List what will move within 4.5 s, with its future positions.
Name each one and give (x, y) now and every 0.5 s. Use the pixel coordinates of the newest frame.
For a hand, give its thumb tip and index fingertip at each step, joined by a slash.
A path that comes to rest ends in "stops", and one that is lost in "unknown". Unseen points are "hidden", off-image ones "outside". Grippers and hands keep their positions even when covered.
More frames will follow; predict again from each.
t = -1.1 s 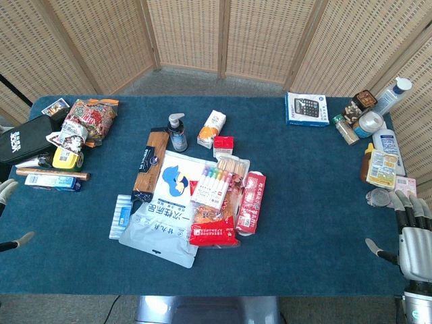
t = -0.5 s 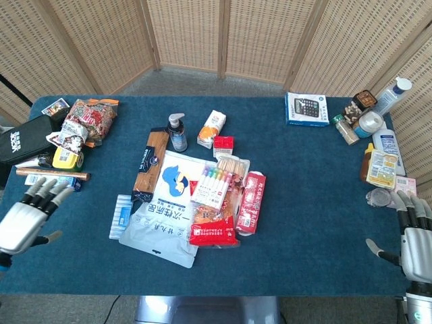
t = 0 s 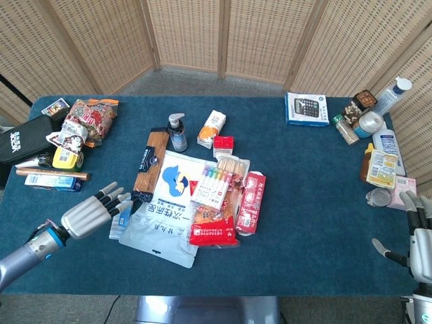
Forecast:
clear plastic box with blue label: (121, 217) (121, 217) (121, 217) (121, 217) (121, 217) (121, 217) (121, 217) (120, 218) (115, 211) (106, 190)
left robot hand: (121, 217)/(132, 202) (130, 225)/(140, 211) (124, 225)/(132, 214) (125, 222)/(134, 212) (128, 220)/(139, 207) (129, 218)/(141, 205) (131, 218)/(142, 207) (130, 219)/(140, 215) (123, 214)/(130, 211) (114, 196)/(120, 187)

